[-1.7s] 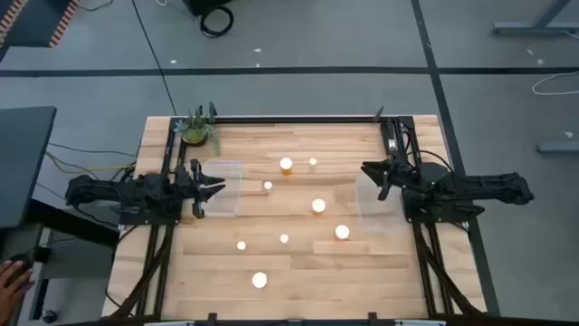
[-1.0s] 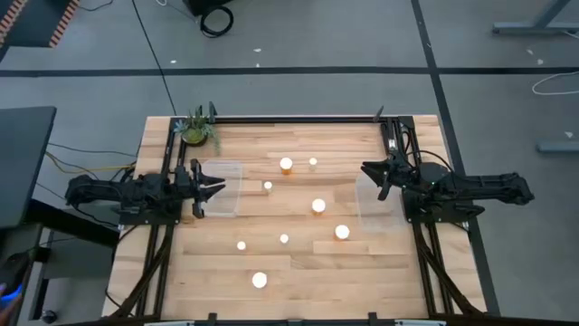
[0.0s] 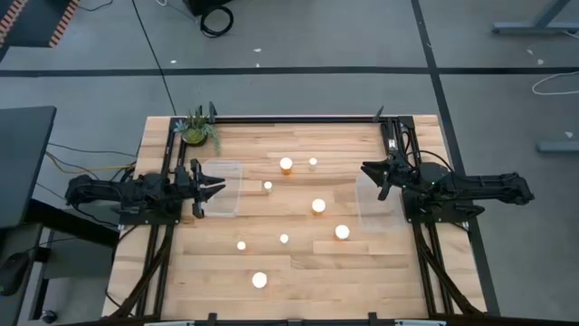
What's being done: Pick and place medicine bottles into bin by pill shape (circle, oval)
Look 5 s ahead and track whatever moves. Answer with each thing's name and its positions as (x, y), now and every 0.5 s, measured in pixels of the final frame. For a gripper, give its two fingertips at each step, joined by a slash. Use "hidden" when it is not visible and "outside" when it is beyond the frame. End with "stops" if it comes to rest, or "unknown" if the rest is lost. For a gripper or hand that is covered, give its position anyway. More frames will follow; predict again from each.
robot's left gripper: (225, 181)/(225, 185) (224, 180)/(225, 185) (226, 189)/(225, 193) (231, 205)/(230, 208) (237, 215)/(236, 220) (236, 221)/(236, 229) (231, 229)/(231, 238) (231, 229)/(231, 241) (230, 231)/(230, 245) (228, 235)/(228, 249) (232, 239)/(233, 252)

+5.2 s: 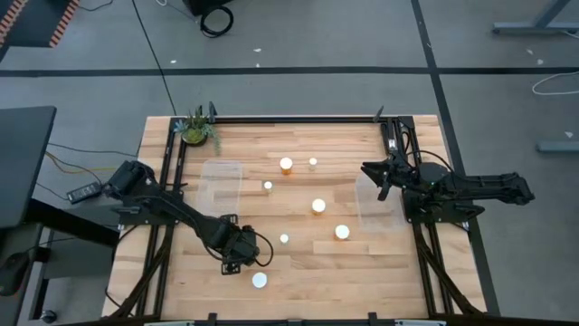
robot's left gripper: (235, 241)/(236, 254) (239, 243)/(240, 255) (242, 241)/(243, 253) (244, 243)/(245, 254) (244, 244)/(244, 252) (247, 241)/(248, 247) (242, 232)/(243, 239) (242, 216)/(242, 223) (232, 199)/(232, 206) (224, 186)/(225, 193) (222, 179)/(224, 185)

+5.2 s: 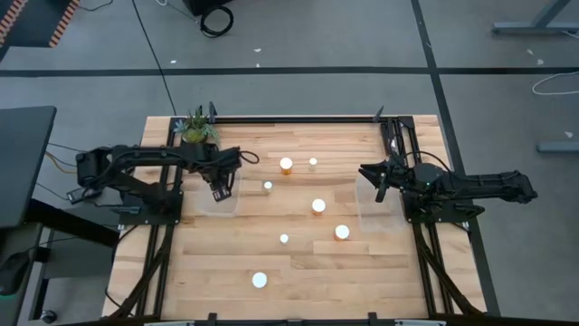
robot's left gripper: (219, 177)/(222, 183) (220, 174)/(223, 178) (217, 175)/(220, 180) (218, 177)/(221, 182) (218, 178)/(222, 184) (219, 173)/(225, 182) (230, 170)/(234, 179) (245, 171)/(249, 180) (260, 179)/(263, 189) (266, 180)/(267, 192) (269, 182)/(270, 191)

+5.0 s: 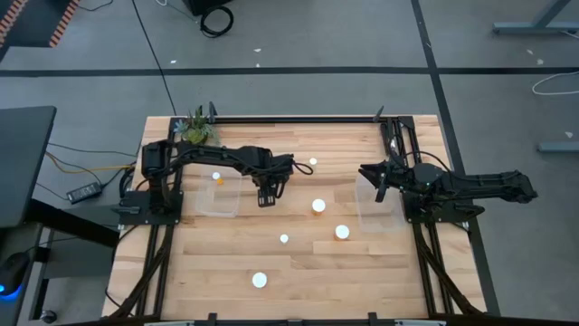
robot's left gripper: (269, 182)/(270, 191) (269, 182)/(270, 189) (260, 176)/(261, 183) (245, 174)/(247, 181) (230, 175)/(232, 181) (230, 174)/(233, 180) (228, 175)/(232, 181) (228, 175)/(231, 182) (229, 173)/(233, 181) (241, 173)/(244, 182) (253, 193)/(255, 202)

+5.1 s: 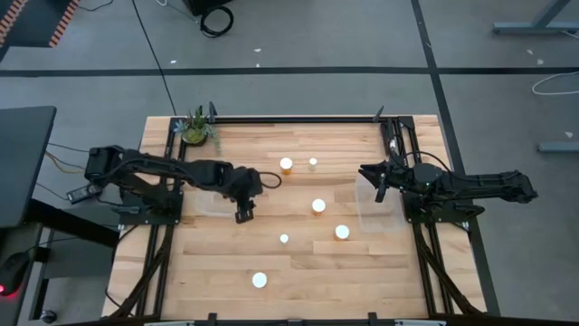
small clear bottle with white cap: (284, 239) (284, 239) (284, 239) (284, 239) (282, 238) (280, 238) (271, 231) (255, 215) (241, 203) (232, 194) (229, 195)
robot's left gripper: (254, 197)/(256, 206) (267, 211)/(268, 220) (276, 228)/(274, 238) (284, 233)/(280, 246) (289, 235)/(286, 245) (288, 235)/(286, 243) (273, 226)/(272, 234) (259, 214)/(258, 222) (247, 201)/(247, 208) (236, 189)/(237, 196) (229, 189)/(231, 197)

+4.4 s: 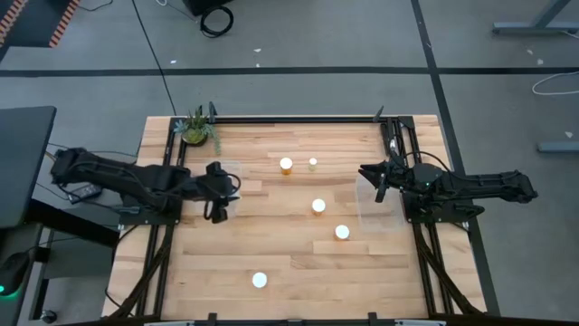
robot's left gripper: (238, 190)/(239, 197) (230, 190)/(231, 197) (229, 192)/(231, 199) (228, 194)/(230, 200) (229, 194)/(231, 201) (229, 193)/(232, 204) (233, 190)/(236, 200) (240, 182)/(243, 192) (239, 175)/(241, 182) (237, 180)/(237, 186) (237, 186)/(237, 192)

